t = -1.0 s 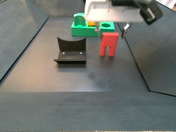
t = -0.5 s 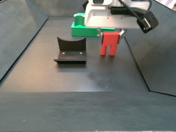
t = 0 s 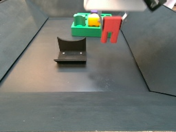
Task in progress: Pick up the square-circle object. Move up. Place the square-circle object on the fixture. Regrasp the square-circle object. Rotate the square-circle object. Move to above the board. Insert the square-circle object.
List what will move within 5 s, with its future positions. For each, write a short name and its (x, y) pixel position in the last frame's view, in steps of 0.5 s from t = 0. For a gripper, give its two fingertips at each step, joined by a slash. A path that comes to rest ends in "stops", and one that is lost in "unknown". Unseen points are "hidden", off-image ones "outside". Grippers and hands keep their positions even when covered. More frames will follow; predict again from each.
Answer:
red two-pronged peg: (111, 29) (113, 14) (115, 2) hidden hidden hidden hidden hidden hidden (106, 1) (107, 5)
gripper: (105, 29)/(115, 29) (107, 13)/(117, 13) outside outside outside outside outside outside outside outside (105, 3)/(111, 3)

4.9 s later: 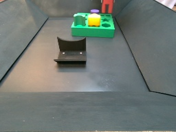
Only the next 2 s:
red two-pronged peg: (108, 4) (107, 6) (108, 8) (108, 11) (105, 15)
green shape board: (93, 25) (93, 25) (94, 26) (93, 26) (89, 28)
green arch peg: (80, 21) (80, 21) (80, 21) (79, 21) (75, 22)
yellow three-pronged peg: (94, 21) (94, 21) (95, 21) (93, 22) (89, 23)
gripper: (104, 2)/(110, 2) (104, 5)/(109, 5) (104, 7)/(110, 7) (105, 9)/(111, 9) (101, 15)/(107, 15)

